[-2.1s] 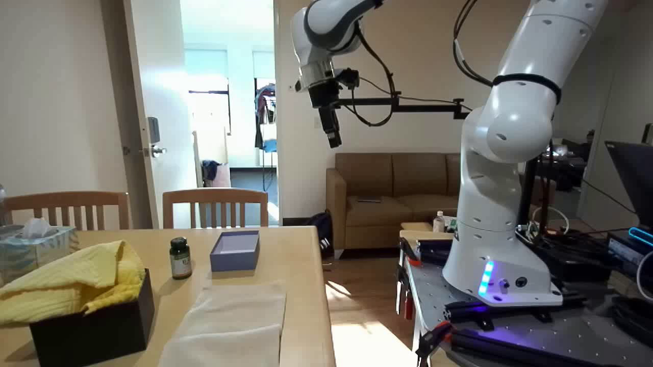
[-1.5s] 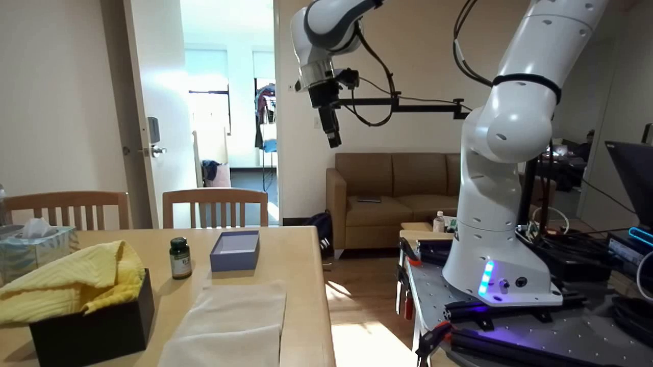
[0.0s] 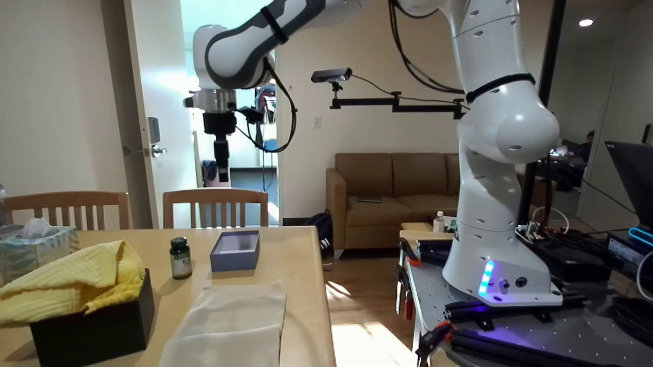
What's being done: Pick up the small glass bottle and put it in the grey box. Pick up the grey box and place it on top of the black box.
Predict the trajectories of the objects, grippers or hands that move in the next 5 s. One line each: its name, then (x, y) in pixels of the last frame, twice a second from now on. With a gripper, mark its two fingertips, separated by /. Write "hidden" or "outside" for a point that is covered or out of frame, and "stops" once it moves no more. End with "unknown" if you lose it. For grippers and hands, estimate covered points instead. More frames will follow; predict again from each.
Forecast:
gripper: (224, 172)/(224, 182) (210, 183)/(208, 191) (221, 179)/(222, 187) (233, 173)/(238, 183) (230, 174)/(235, 184) (228, 137)/(231, 141) (217, 129)/(220, 132) (217, 130)/(220, 132) (198, 150)/(199, 157) (187, 187)/(186, 198) (189, 209)/(184, 219)

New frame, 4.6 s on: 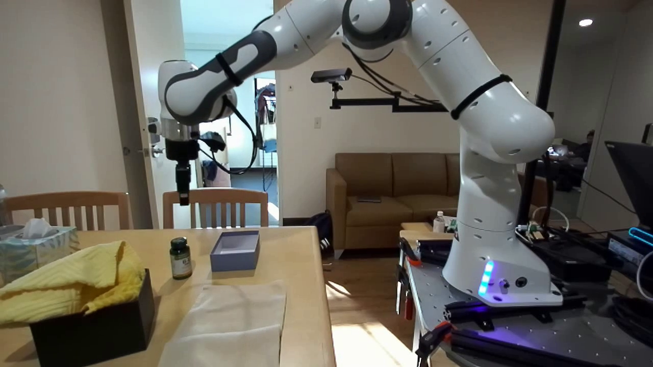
small glass bottle: (181, 258) (181, 258) (181, 258) (181, 258) (181, 258) (181, 258) (181, 258) (180, 257) (179, 238) (188, 224) (211, 220)
gripper: (186, 192)/(185, 204) (191, 212)/(185, 221) (195, 222)/(184, 231) (188, 232)/(176, 243) (188, 225)/(178, 239) (185, 230)/(175, 244) (190, 241)/(183, 250) (188, 244)/(181, 251) (185, 230)/(179, 237) (193, 211)/(187, 217) (218, 209)/(212, 214)

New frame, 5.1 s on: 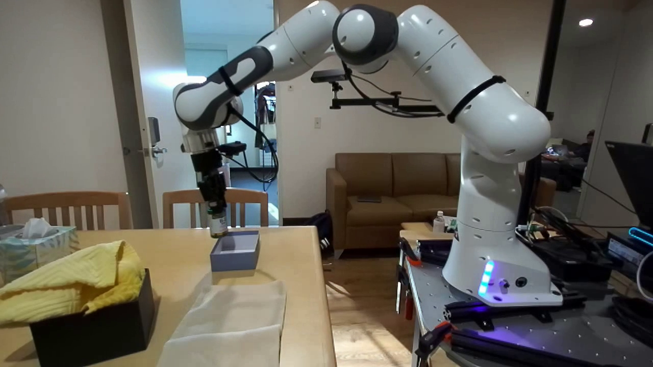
small glass bottle: (217, 219) (233, 230) (236, 230) (238, 230) (238, 239) stops
gripper: (224, 208)/(218, 213) (241, 217)/(235, 223) (243, 221)/(237, 227) (245, 219)/(240, 225) (245, 227)/(240, 233) (243, 230)/(238, 238) (240, 225)/(232, 238) (238, 218)/(229, 231) (231, 209)/(223, 220) (218, 216)/(211, 228) (223, 227)/(216, 241)

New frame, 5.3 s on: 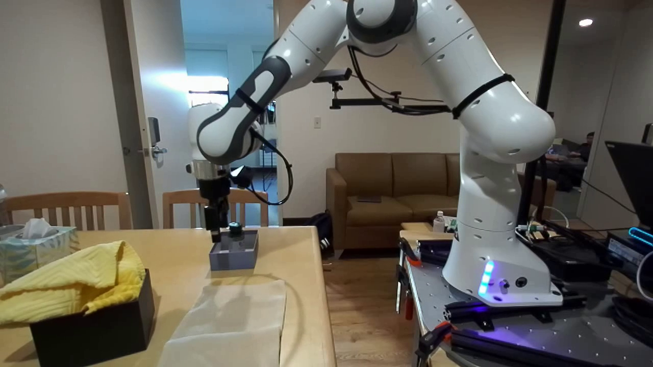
small glass bottle: (236, 243) (237, 242) (238, 241) (238, 240) (237, 240) (236, 241) (237, 241) (235, 230) (227, 217) (214, 208) (197, 200)
grey box: (234, 250) (236, 248) (237, 247) (237, 247) (236, 248) (234, 249) (234, 249) (233, 238) (224, 225) (211, 216) (193, 208)
gripper: (225, 227)/(217, 241) (231, 239)/(223, 253) (234, 242)/(226, 255) (232, 248)/(222, 261) (229, 258)/(220, 268) (222, 259)/(218, 263) (219, 260)/(219, 261) (218, 246)/(218, 246) (214, 235)/(214, 235) (199, 230)/(199, 231) (183, 211)/(183, 212)

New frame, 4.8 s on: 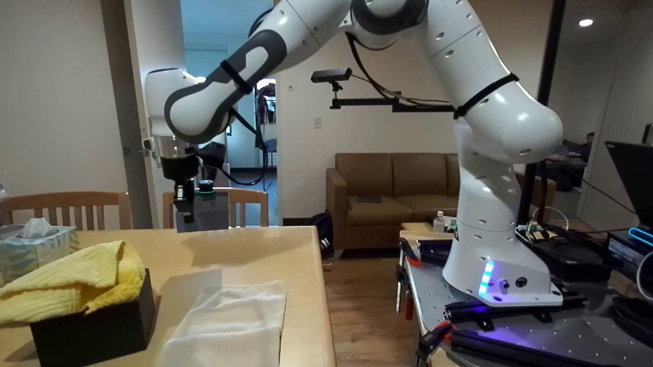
small glass bottle: (206, 203) (184, 195) (161, 194) (135, 207) (114, 225) (102, 248) (99, 256) (100, 260) stops
grey box: (203, 211) (179, 204) (155, 205) (130, 219) (108, 236) (91, 259) (88, 268) (88, 272) stops
yellow cloth: (75, 282) (75, 282) (75, 282) (75, 283) (74, 285) (72, 290) (71, 292) stops
gripper: (190, 221)/(190, 221) (166, 205)/(166, 205) (140, 213)/(140, 213) (110, 227)/(110, 228) (85, 251)/(84, 252) (65, 279)/(64, 280) (60, 295)/(60, 296) (59, 303)/(59, 303) (65, 302)/(59, 309) (75, 288)/(59, 307) (64, 256)/(45, 280)

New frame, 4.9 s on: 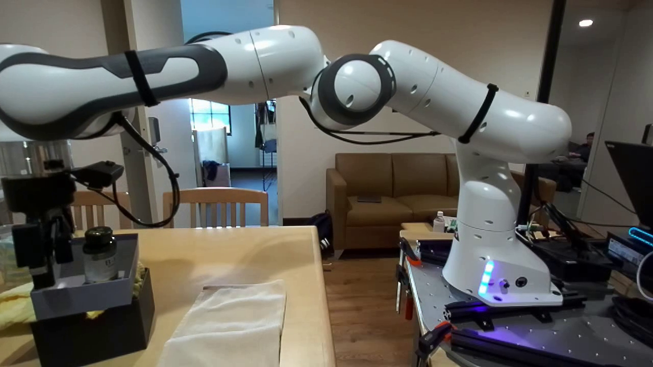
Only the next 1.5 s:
gripper: (66, 262)/(47, 286) (49, 209)/(30, 232) (86, 159)/(69, 173) (138, 155)/(124, 164)

